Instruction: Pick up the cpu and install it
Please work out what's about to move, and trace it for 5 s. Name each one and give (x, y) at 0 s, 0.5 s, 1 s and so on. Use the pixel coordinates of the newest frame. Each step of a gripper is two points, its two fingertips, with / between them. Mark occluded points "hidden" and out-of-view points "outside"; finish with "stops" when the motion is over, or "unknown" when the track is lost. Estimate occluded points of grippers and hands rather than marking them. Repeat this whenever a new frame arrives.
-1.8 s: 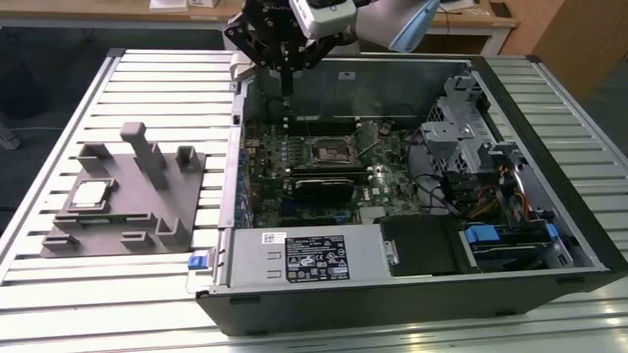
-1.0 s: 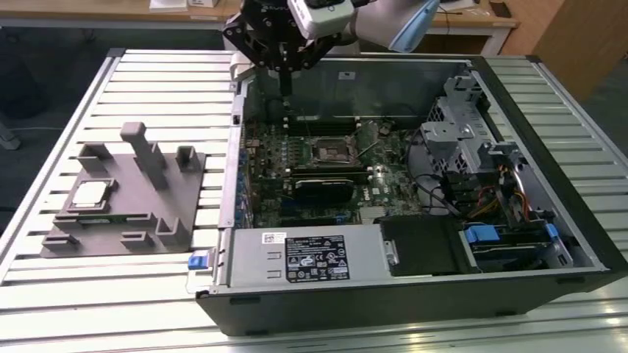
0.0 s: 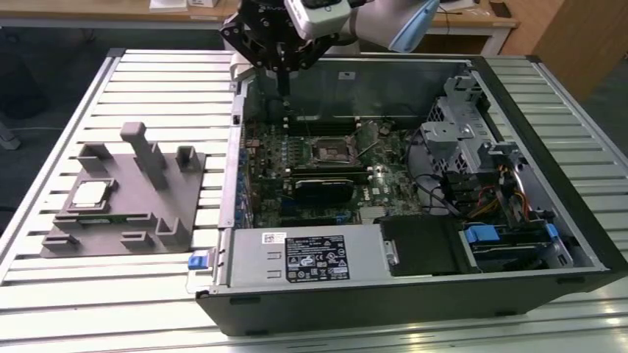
gripper: (286, 99)/(286, 99) (285, 99)/(285, 99) (284, 99)/(284, 99) (284, 99)/(283, 99) (283, 99)/(282, 99) (282, 99)/(281, 99) (280, 99)/(279, 99) (277, 99)/(277, 99) (275, 99)/(275, 99) stops

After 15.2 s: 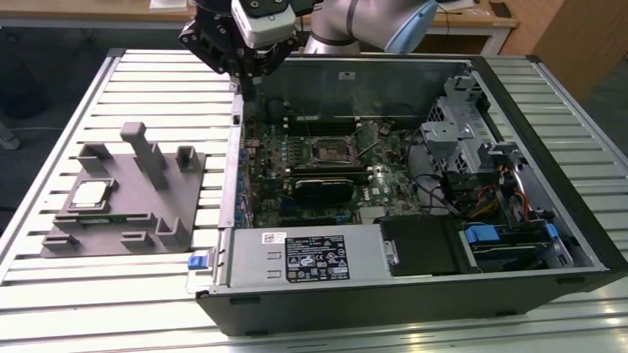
gripper: (253, 104)/(252, 104) (252, 104)/(251, 104) (248, 104)/(248, 104) (246, 105)/(246, 105) (241, 105)/(241, 105) (241, 105)/(241, 105) stops

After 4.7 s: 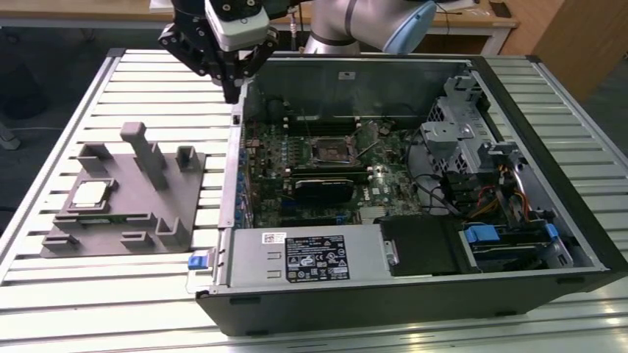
gripper: (237, 106)/(236, 106) (236, 106)/(235, 106) (233, 106)/(233, 106) (233, 106)/(233, 106) (232, 106)/(232, 106) (225, 107)/(225, 107) (210, 107)/(210, 107) (197, 108)/(197, 107) (187, 107)/(186, 107) (179, 107)/(179, 107) (171, 108)/(170, 108)

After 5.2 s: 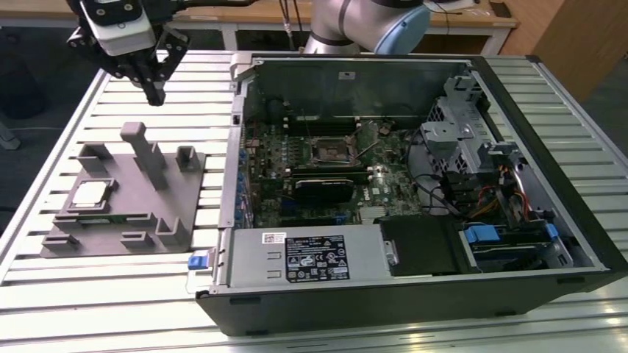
gripper: (166, 108)/(165, 108) (152, 110)/(151, 110) (136, 111)/(136, 111) (121, 113)/(120, 113) (104, 114)/(103, 114) (86, 115)/(86, 115) (69, 116)/(68, 115) (51, 116)/(50, 116) (33, 117)/(32, 117) (30, 119)/(29, 119) (32, 124)/(32, 124)

